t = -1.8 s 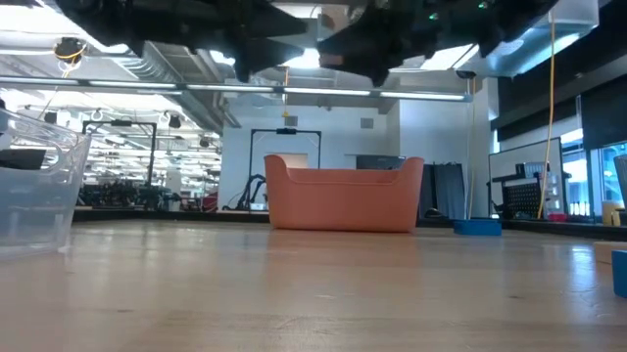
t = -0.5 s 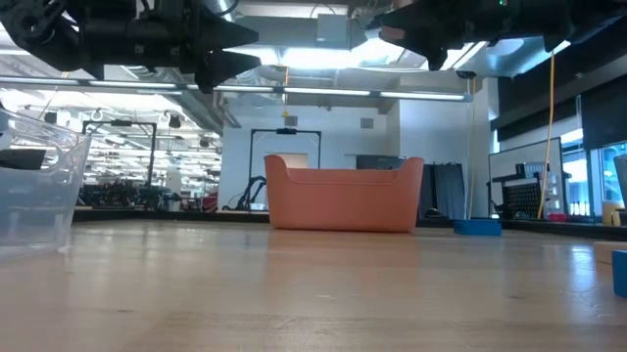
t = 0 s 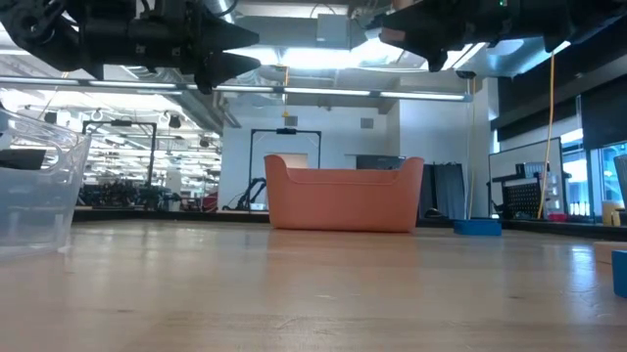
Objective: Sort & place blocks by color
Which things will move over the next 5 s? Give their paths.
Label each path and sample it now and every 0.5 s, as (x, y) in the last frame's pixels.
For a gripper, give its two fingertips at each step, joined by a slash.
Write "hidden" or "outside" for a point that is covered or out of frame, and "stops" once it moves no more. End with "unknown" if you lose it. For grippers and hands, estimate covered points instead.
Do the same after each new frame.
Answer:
small wooden block: (397, 21) (397, 21) (402, 7) hidden hidden hidden hidden hidden hidden hidden hidden
flat wooden block: (613, 252) (613, 252) (613, 252) (613, 252) (613, 252) (613, 252) (613, 252) (613, 252) (613, 252) (592, 252) (497, 253)
robot's right gripper: (382, 23)/(381, 34) (383, 23)/(381, 34) (383, 21)/(381, 33) outside/(504, 1) outside outside outside outside (619, 172)/(613, 173) (625, 252)/(625, 252) (454, 244)/(453, 244)

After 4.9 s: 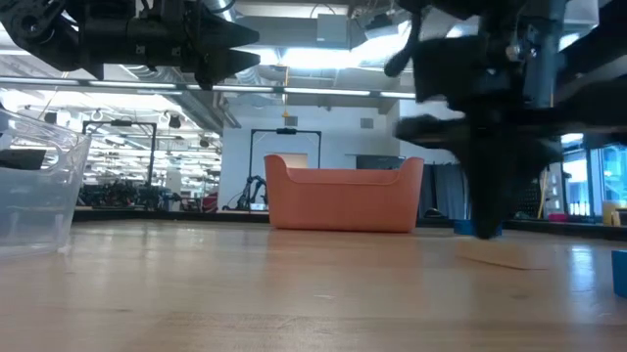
flat wooden block: (505, 253) (465, 253) (452, 252) (452, 252) (452, 252) (455, 252) (460, 231) (439, 167) (384, 88) (351, 41) (351, 41)
robot's left gripper: (262, 58)/(261, 38) (262, 59)/(261, 39) (262, 59)/(261, 39) (262, 59)/(261, 38) (262, 59)/(261, 38) (262, 59)/(261, 37) (262, 60)/(260, 38) (262, 60)/(260, 37) (267, 36)/(258, 4) (267, 43)/(260, 11) (267, 42)/(260, 11)
robot's right gripper: (484, 249)/(483, 249) (429, 192)/(428, 192) (465, 184)/(463, 188) (427, 220)/(451, 227) (429, 243)/(454, 245) (444, 276)/(461, 268) (481, 258)/(477, 252) (422, 164)/(423, 171) (351, 37)/(352, 47) (347, 40)/(347, 50) (347, 40)/(347, 50)

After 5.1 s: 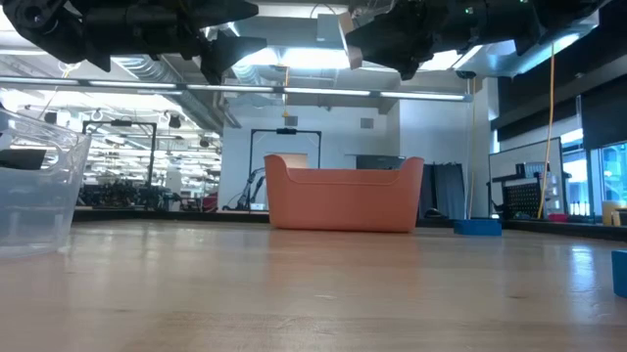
flat wooden block: (351, 41) (386, 17) hidden hidden hidden hidden hidden hidden hidden hidden hidden
robot's left gripper: (267, 42)/(260, 11) (267, 46)/(259, 16) (267, 46)/(259, 16) (267, 46)/(260, 16) (267, 46)/(260, 16) (267, 47)/(260, 17) (266, 53)/(259, 29) (265, 67)/(261, 45) stops
robot's right gripper: (347, 40)/(347, 50) (386, 11)/(380, 26) outside outside outside (606, 72)/(557, 99) (399, 21)/(389, 41) (384, 40)/(384, 52) (440, 134)/(446, 132) (473, 185)/(460, 180) (480, 211)/(466, 206)

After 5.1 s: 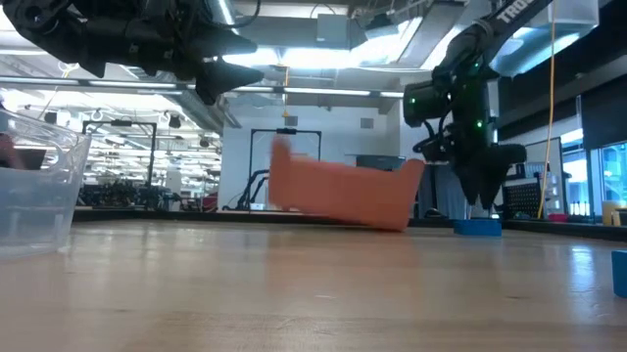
blue block: (477, 227) (478, 227) (479, 228) (467, 200) (433, 129) (422, 81) (416, 70) (395, 119) (378, 158) hidden hidden
robot's left gripper: (264, 75)/(258, 50) (263, 77)/(258, 50) (263, 79)/(258, 53) (264, 75)/(259, 48) (264, 73)/(258, 46) (266, 60)/(259, 36) stops
robot's right gripper: (483, 208)/(470, 203) (484, 203)/(472, 200) (486, 227)/(472, 221) (492, 233)/(486, 229) (437, 140)/(435, 144) (415, 63)/(413, 70) (416, 63)/(414, 70) (396, 113)/(402, 116) (369, 164)/(378, 162) (360, 156)/(381, 153) (366, 39)/(360, 60)

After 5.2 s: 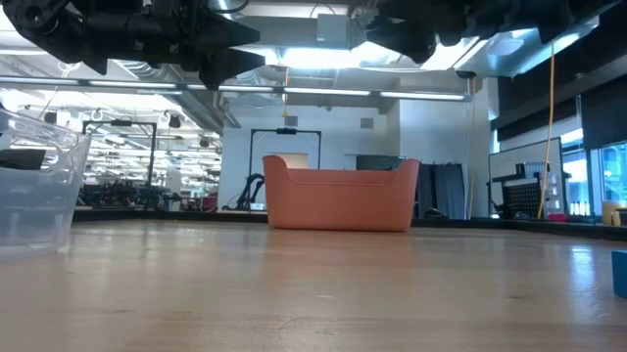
robot's left gripper: (266, 59)/(262, 37) (266, 59)/(262, 38) (266, 60)/(262, 37) (266, 60)/(262, 37) (266, 60)/(262, 37) (266, 60)/(262, 37) (266, 60)/(262, 37) (266, 59)/(261, 36) (269, 40)/(259, 10) (270, 51)/(261, 21) (267, 58)/(263, 26)
robot's right gripper: (378, 11)/(366, 38) (377, 13)/(367, 37) (377, 13)/(367, 37) (377, 14)/(367, 37) (378, 18)/(367, 41) (378, 18)/(367, 41) (378, 18)/(367, 41) (378, 19)/(368, 42) (387, 7)/(369, 39) outside/(395, 33) outside/(494, 50)

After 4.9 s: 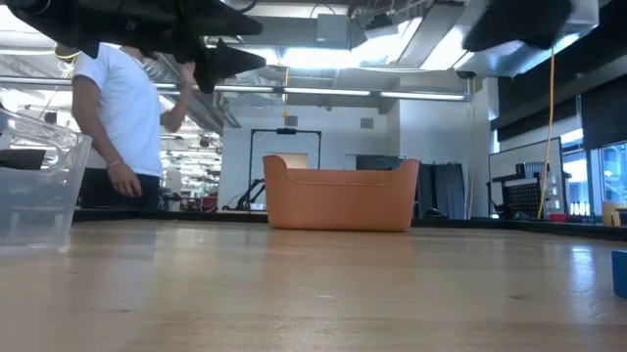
blue block: (620, 274) (620, 274) (620, 274) (621, 273) (623, 270) (618, 256) (597, 202) (507, 121) (478, 110) (421, 105) (362, 84)
robot's right gripper: outside/(466, 51) outside outside outside outside outside (622, 226)/outside (431, 80)/(445, 95) (470, 124)/(475, 121) (400, 88)/(405, 109) (335, 66)/(336, 84)

